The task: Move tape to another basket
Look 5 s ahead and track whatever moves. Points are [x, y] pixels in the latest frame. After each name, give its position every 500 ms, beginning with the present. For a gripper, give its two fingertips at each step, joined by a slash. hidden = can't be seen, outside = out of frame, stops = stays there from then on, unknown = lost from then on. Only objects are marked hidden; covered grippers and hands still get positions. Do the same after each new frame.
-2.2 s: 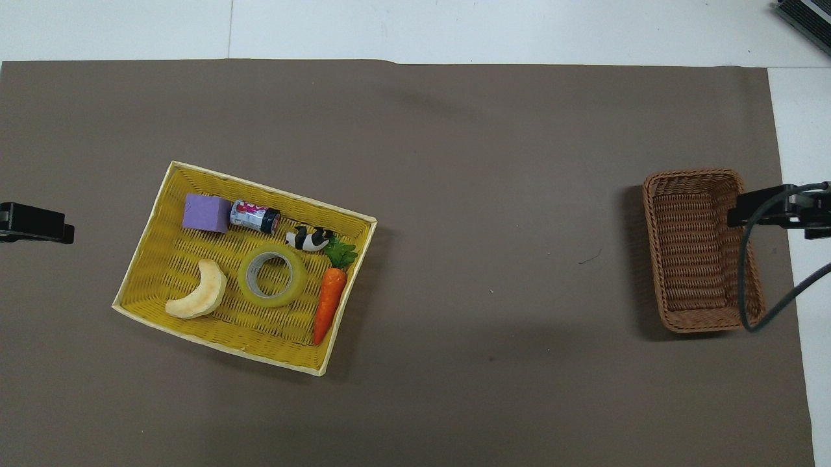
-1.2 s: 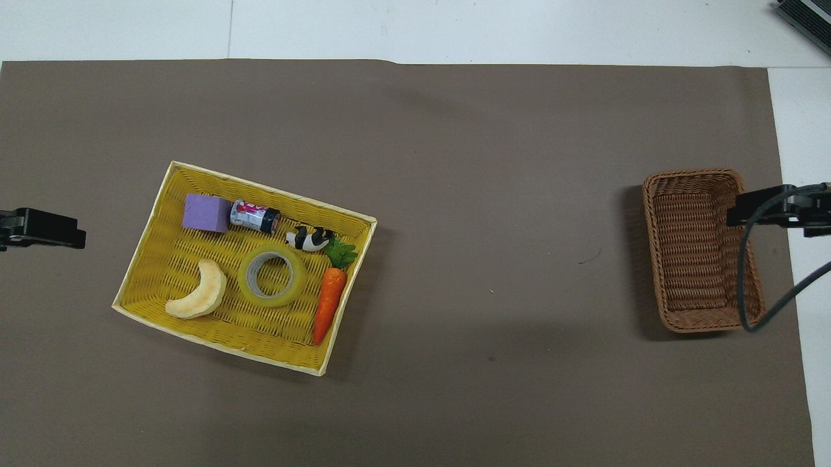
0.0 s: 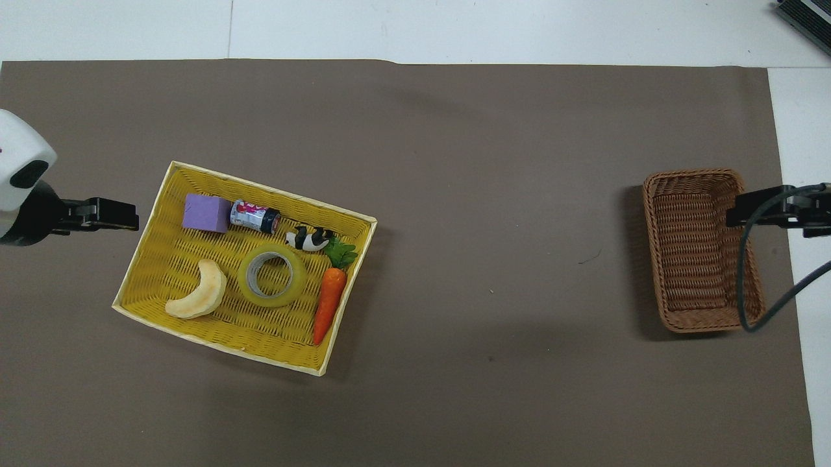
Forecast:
yellow tape roll: [273, 275] [273, 275] [273, 275] [273, 276] [273, 280] [271, 272] [263, 250] [271, 224] [344, 208] [431, 220] [469, 232]
robot's left gripper: [131, 221]/[66, 226] [188, 232]/[130, 233] [250, 254]/[200, 249] [273, 280]/[228, 273] [261, 281]/[244, 279] [256, 274]/[245, 274] [245, 253]/[233, 253] [244, 234]/[231, 237] [331, 222]/[318, 227] [416, 227]/[403, 233] [455, 249]/[441, 255]
robot's right gripper: [805, 227]/[732, 218] [805, 228]/[733, 218] [805, 228]/[732, 218] [805, 228]/[732, 218] [805, 228]/[732, 218] [805, 228]/[732, 218] [796, 227]/[723, 219] [721, 230]/[655, 227] [611, 250]/[552, 247] [546, 259]/[495, 250] [539, 247]/[495, 230]

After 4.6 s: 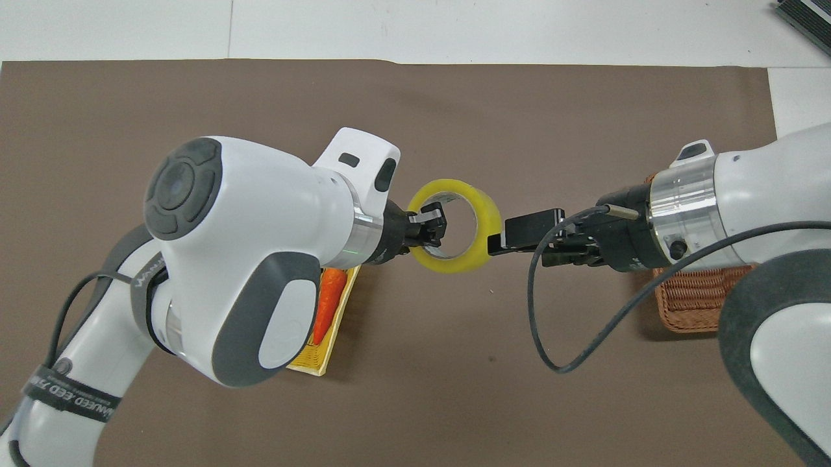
yellow tape roll: [453, 226] [476, 234] [494, 235] [508, 234] [523, 232] [522, 237] [541, 227] [624, 226] [690, 223] [710, 219] [700, 234]
robot's left gripper: [435, 237]/[422, 242] [458, 247]/[445, 253] [473, 242]/[460, 249] [492, 245]/[479, 253] [504, 246]/[484, 258] [501, 215]/[446, 253] [440, 193]/[387, 230] [312, 174]/[259, 198] [189, 164]/[131, 176] [107, 170]/[47, 176] [93, 189]/[28, 190]
robot's right gripper: [542, 256]/[493, 245] [544, 245]/[500, 228] [544, 245]/[500, 229] [537, 242]/[509, 233] [523, 241]/[519, 240] [520, 240]/[520, 240] [536, 232]/[536, 232] [584, 223]/[584, 223] [697, 227]/[697, 227] [707, 219]/[707, 219] [698, 234]/[698, 234]

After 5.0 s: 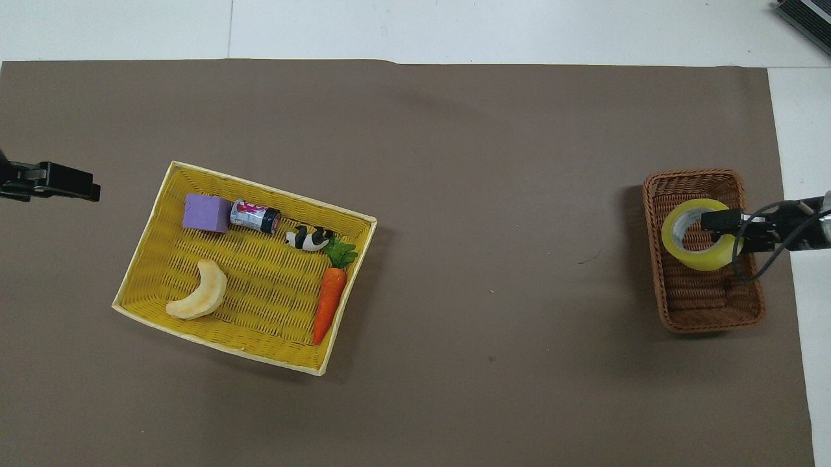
yellow tape roll: [700, 235] [699, 243] [697, 248] [700, 247] [698, 242] [700, 246] stops
robot's left gripper: [91, 191]/[25, 192] [75, 199]/[4, 199] [69, 219]/outside [68, 220]/outside [60, 221]/outside stops
robot's right gripper: [698, 235]/[698, 235] [696, 244]/[696, 244] [695, 249]/[692, 247] [710, 252]/[690, 237] [728, 232]/[707, 216] [752, 194]/[725, 184] [770, 167]/[724, 167] [747, 171]/[693, 164] [697, 192]/[640, 178] [800, 199]/[730, 179] [822, 249]/[749, 229]

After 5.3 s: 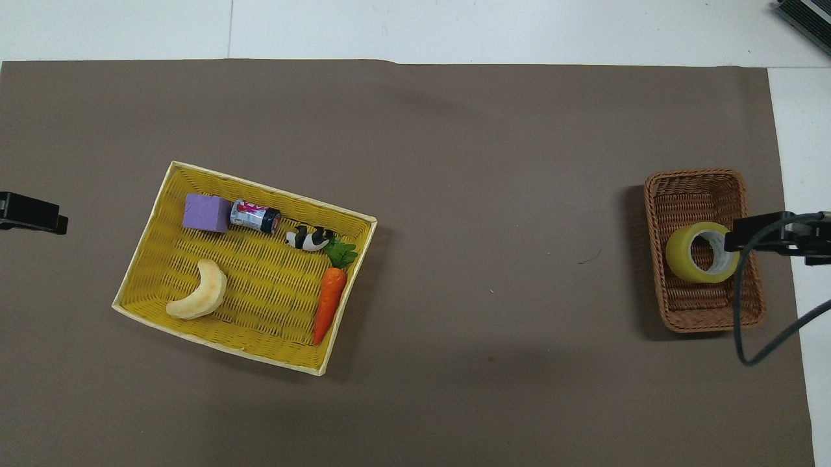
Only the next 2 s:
robot's right gripper: [807, 255]/[731, 242] [801, 258]/[727, 246] [814, 243]/[741, 226] [819, 234]/[746, 216] [820, 234]/[746, 221]

